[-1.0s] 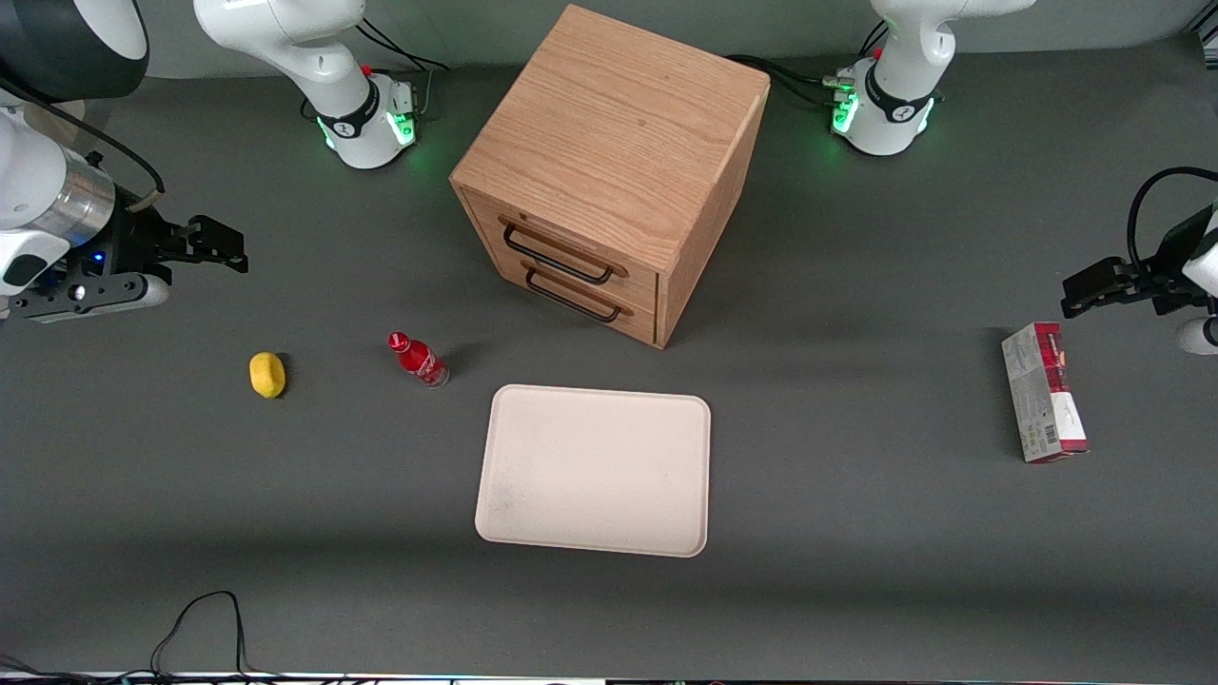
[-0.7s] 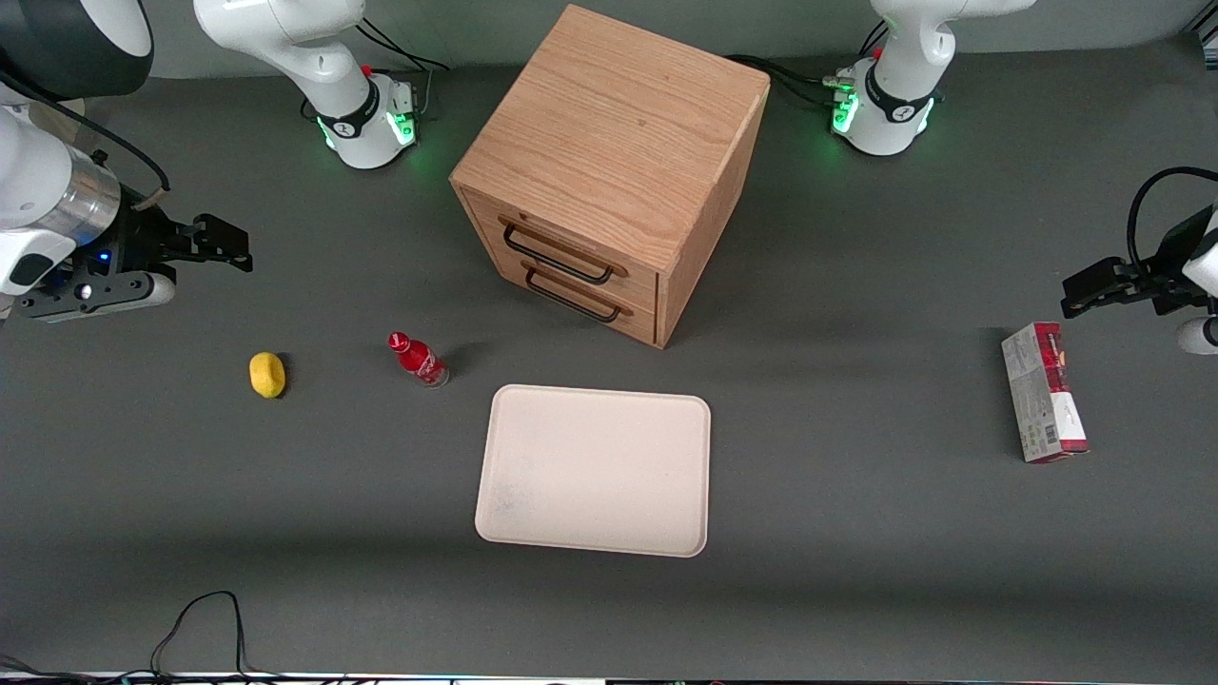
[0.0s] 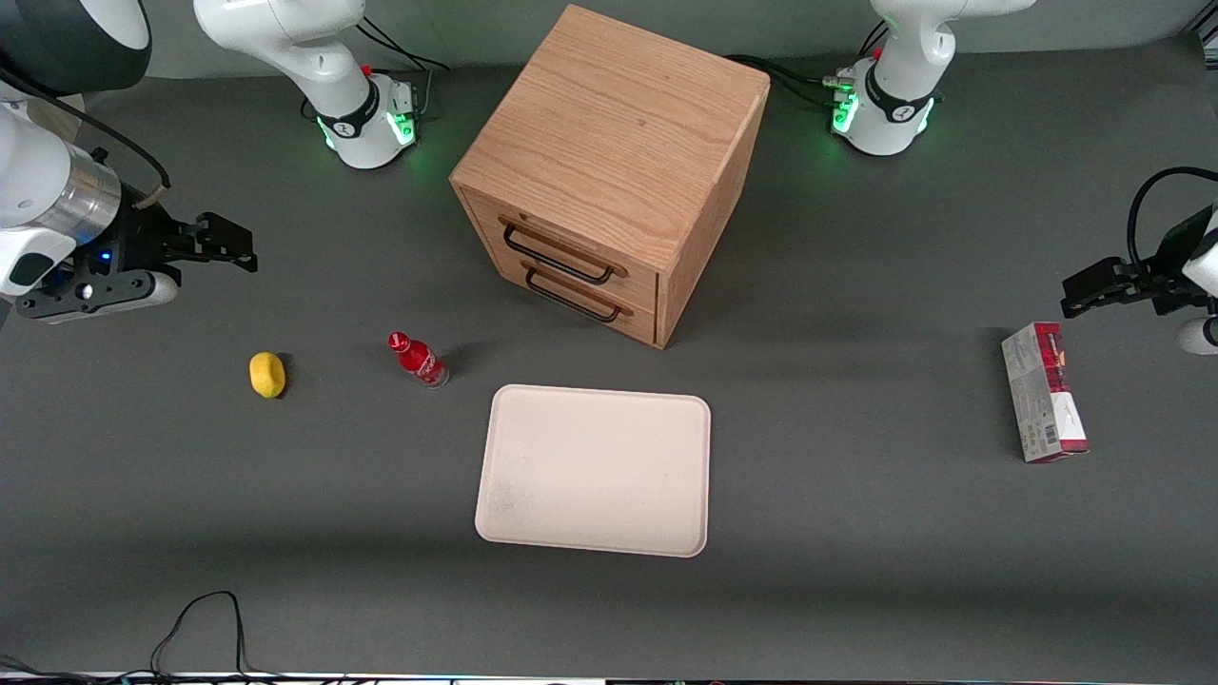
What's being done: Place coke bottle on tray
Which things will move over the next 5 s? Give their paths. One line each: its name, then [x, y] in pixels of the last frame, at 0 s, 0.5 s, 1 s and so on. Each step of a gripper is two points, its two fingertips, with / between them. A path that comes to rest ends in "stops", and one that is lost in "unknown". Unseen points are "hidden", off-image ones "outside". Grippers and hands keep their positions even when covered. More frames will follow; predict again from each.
red coke bottle: [419, 360] [419, 360] [419, 360] [419, 360] [419, 360] [419, 360] [419, 360] [419, 360] [405, 356] [354, 345] [335, 359]
gripper: [182, 279]/[252, 265] [266, 269]/[340, 262] [293, 259]/[366, 256] [312, 299]/[379, 294] [363, 341]/[419, 338] [371, 342]/[425, 338] [377, 342]/[422, 338] [392, 341]/[410, 340] [386, 339]/[404, 338] [293, 307]/[316, 306] [275, 328]/[299, 328]

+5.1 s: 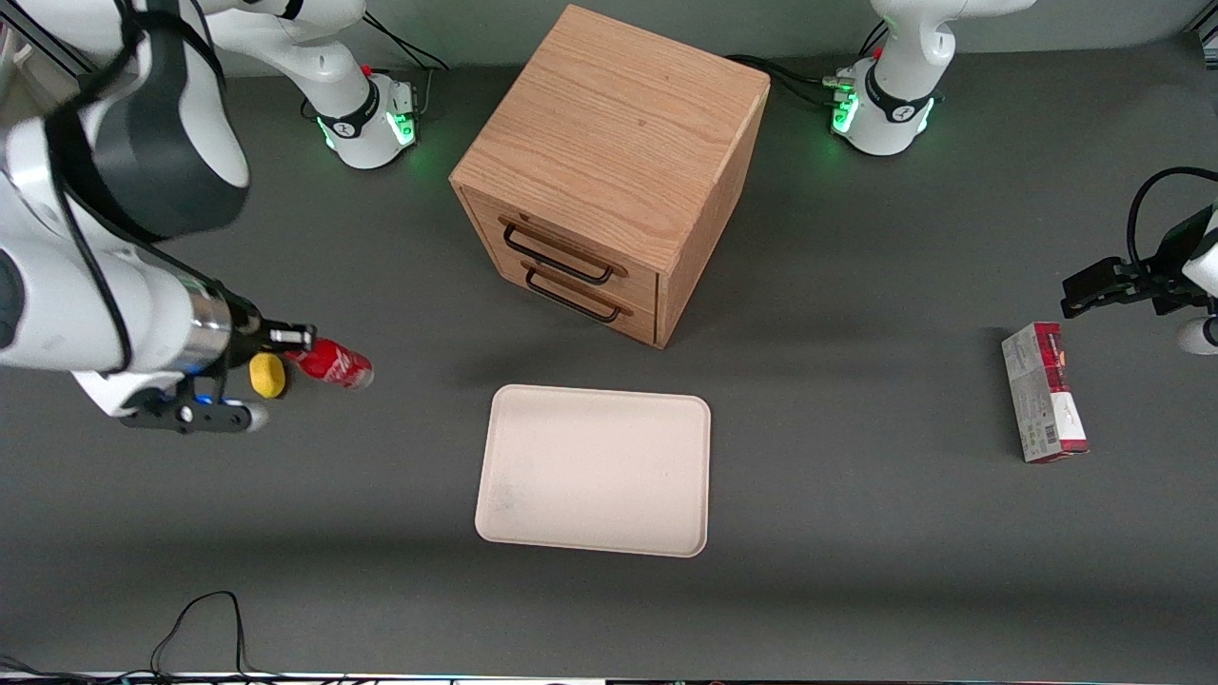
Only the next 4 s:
red coke bottle: [331, 362] [446, 467] [481, 494] [493, 500] stops
gripper: [289, 342]/[312, 343] [411, 442]/[430, 450] [458, 472]/[473, 483] [473, 472]/[488, 483] [467, 469]/[496, 491] [457, 463]/[502, 497] [398, 435]/[452, 462] [275, 354]/[340, 354] [199, 274]/[266, 266]

